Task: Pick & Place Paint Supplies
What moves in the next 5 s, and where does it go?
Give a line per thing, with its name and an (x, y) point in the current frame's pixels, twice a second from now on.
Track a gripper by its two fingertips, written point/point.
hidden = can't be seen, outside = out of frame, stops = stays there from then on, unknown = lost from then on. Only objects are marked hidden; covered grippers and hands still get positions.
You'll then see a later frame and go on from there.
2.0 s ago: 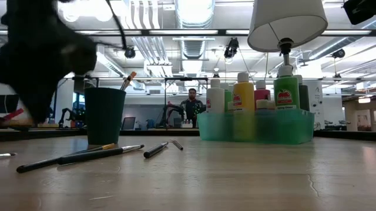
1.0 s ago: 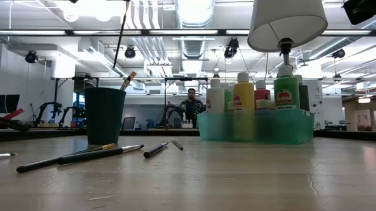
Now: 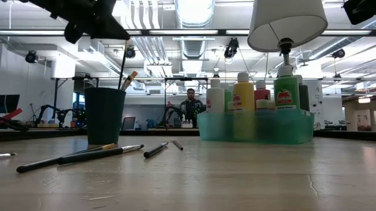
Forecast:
thin black paintbrush with gold ferrule: (121, 72) (117, 88) (112, 99) (112, 107) (112, 107) (112, 107) (112, 107) (112, 107) (112, 107) hidden hidden
robot's left gripper: (128, 34)/(128, 34) (125, 52)/(125, 52) (122, 63)/(122, 63) (128, 47)/(131, 40) (116, 25)/(116, 13) (88, 17)/(90, 4) (53, 65)/(65, 58) (78, 81)/(91, 77) (88, 84)/(100, 79) (127, 86)/(138, 80) (126, 101)/(132, 100)

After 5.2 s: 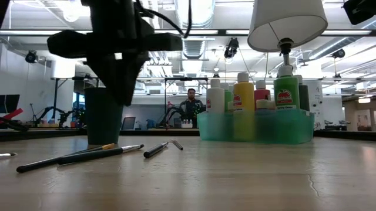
long black paintbrush with orange bristles: (66, 158) (66, 158) (66, 158) (66, 158) (66, 158) (66, 158) (65, 158) (59, 158) (62, 154) (89, 138) (118, 88)
robot's left gripper: (118, 100)/(124, 101) (95, 120)/(111, 122) (99, 144)/(117, 145) (104, 145)/(121, 145) (101, 146)/(118, 147) (95, 149)/(107, 150) (92, 150)/(102, 150) (100, 148)/(107, 148) (104, 148)/(105, 148) (118, 143)/(118, 143) (169, 82)/(169, 82)

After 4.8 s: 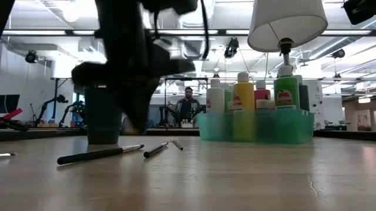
long black paintbrush with orange bristles: (103, 130) (136, 39) (138, 6) (120, 22) (107, 47) (103, 69) (102, 88) (106, 101) (110, 105) stops
robot's left gripper: (138, 127)/(138, 127) (186, 20)/(186, 20) outside outside (112, 3)/(112, 3) (109, 27)/(109, 27) (113, 45)/(113, 45) (119, 61)/(119, 61) (122, 59)/(123, 54) (138, 14)/(139, 6) (126, 1)/outside

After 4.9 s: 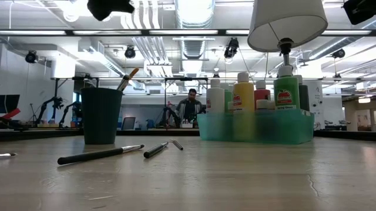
small black brush with silver ferrule: (2, 155) (2, 155) (2, 155) (2, 155) (2, 155) (2, 155) (2, 155) (3, 155) (5, 155) (30, 129) (70, 87)
robot's left gripper: (133, 7)/outside outside outside (18, 79)/(32, 70) (4, 105)/(20, 103) (5, 131)/(21, 130) outside/(14, 150) outside/(9, 151) (14, 151)/(14, 151) (84, 108)/(84, 108) (119, 60)/(119, 60)

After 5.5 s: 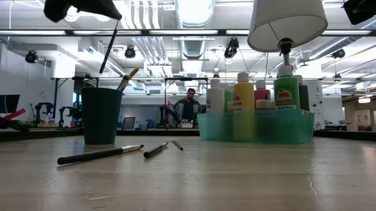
small black brush with silver ferrule: (110, 45) (101, 51) (99, 79) (100, 92) (103, 105) (105, 112) (106, 113) (106, 113) (106, 113) (106, 113) hidden
robot's left gripper: (120, 16)/(120, 16) (104, 21)/(104, 21) (103, 48)/(103, 48) (108, 60)/(108, 60) (110, 67)/(110, 67) (114, 57)/(117, 53) (133, 11)/(133, 3) (157, 14)/(158, 8) (187, 36)/(193, 28) (166, 84)/(175, 79) (144, 104)/(153, 101)

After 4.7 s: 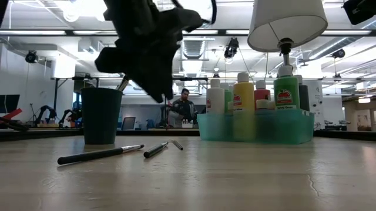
thick black brush with silver ferrule: (101, 154) (101, 154) (101, 154) (101, 154) (101, 154) (101, 154) (101, 154) (100, 154) (97, 152) (114, 122) (135, 85)
robot's left gripper: (159, 96)/(169, 92) (139, 105)/(148, 103) (142, 96)/(148, 95) (143, 110)/(149, 111) (135, 115)/(150, 117) (126, 134)/(141, 136) (127, 146)/(143, 148) (133, 146)/(147, 147) (136, 148)/(140, 148) (139, 145)/(139, 145) (168, 100)/(168, 100)

